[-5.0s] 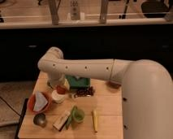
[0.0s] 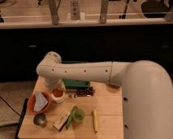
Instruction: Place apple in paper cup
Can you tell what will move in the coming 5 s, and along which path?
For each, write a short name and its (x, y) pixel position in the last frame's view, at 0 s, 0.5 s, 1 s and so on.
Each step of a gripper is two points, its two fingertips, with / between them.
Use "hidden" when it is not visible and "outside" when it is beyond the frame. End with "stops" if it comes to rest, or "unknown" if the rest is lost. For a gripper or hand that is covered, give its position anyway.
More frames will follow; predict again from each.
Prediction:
robot gripper: (52, 92)/(64, 91) (52, 92)/(64, 91) (52, 92)/(64, 91) (52, 92)/(64, 91) (53, 92)/(65, 91) (52, 92)/(64, 91) (51, 92)/(63, 91) (50, 92)/(62, 91) (49, 91)/(63, 90) (47, 90)/(66, 89) (47, 90)/(67, 89)

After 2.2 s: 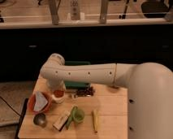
robot gripper: (53, 92)/(65, 91) (52, 92)/(64, 91) (51, 92)/(63, 91) (50, 92)/(63, 91) (48, 91)/(64, 90) (47, 90)/(67, 89) stops

